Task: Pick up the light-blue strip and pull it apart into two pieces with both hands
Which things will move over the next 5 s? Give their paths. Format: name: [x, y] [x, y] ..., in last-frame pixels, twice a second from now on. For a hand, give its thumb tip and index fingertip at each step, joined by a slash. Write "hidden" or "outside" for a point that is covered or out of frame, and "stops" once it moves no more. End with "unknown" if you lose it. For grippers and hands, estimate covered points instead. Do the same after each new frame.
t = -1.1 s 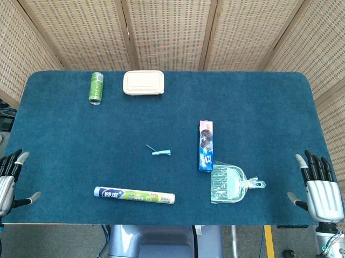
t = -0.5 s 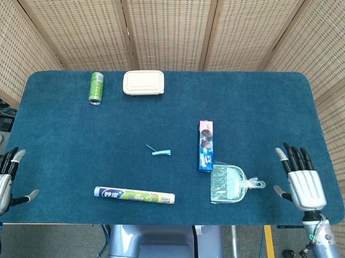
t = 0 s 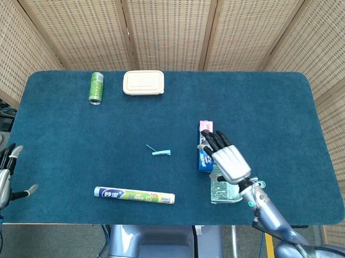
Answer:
light-blue strip: [161, 153] [161, 153] [161, 153] [161, 153] [161, 153] [161, 155] [155, 154] [153, 153] [144, 157] stops
thin light-blue strip piece: [151, 148] [151, 148] [151, 148] [151, 148] [151, 149] [151, 152] [144, 152] [141, 150] [133, 154] [131, 156] [132, 153]
left robot hand: [37, 186]/[23, 146] [40, 184]/[27, 145] [41, 184]/[29, 145] [42, 183]/[30, 145] [42, 183]/[30, 145] [42, 183]/[30, 145] [48, 176]/[39, 137] [79, 151]/[82, 115] [114, 150]/[120, 131] [126, 155]/[132, 142] [124, 156]/[129, 146]
right robot hand: [215, 179]/[198, 146] [179, 161]/[170, 140] [171, 156]/[164, 139] [169, 155]/[163, 142] [168, 154]/[163, 146] [165, 153]/[162, 149] [161, 153]/[158, 148] [159, 151]/[157, 147] [151, 154]/[149, 149] stops

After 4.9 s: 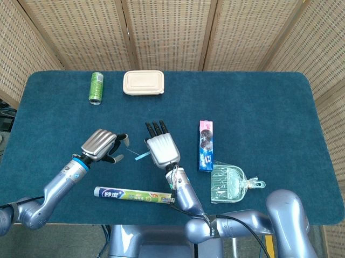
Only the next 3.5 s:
light-blue strip: [144, 155] [143, 157] [144, 156] [145, 155] [149, 155] [155, 157] stops
thin light-blue strip piece: [133, 152] [132, 154] [133, 154] [133, 154] [120, 152] [90, 149] [83, 148] [82, 148]
left robot hand: [123, 156]/[128, 145] [127, 155]/[130, 148] [129, 155]/[132, 151] [129, 154]/[130, 152] [116, 153]/[116, 151] [87, 152]/[88, 149] [74, 155]/[72, 124] [47, 170]/[30, 131]
right robot hand: [150, 153]/[148, 149] [149, 154]/[147, 150] [150, 154]/[148, 149] [152, 154]/[149, 149] [156, 154]/[154, 150] [160, 156]/[158, 151] [166, 159]/[157, 131] [231, 157]/[230, 121]

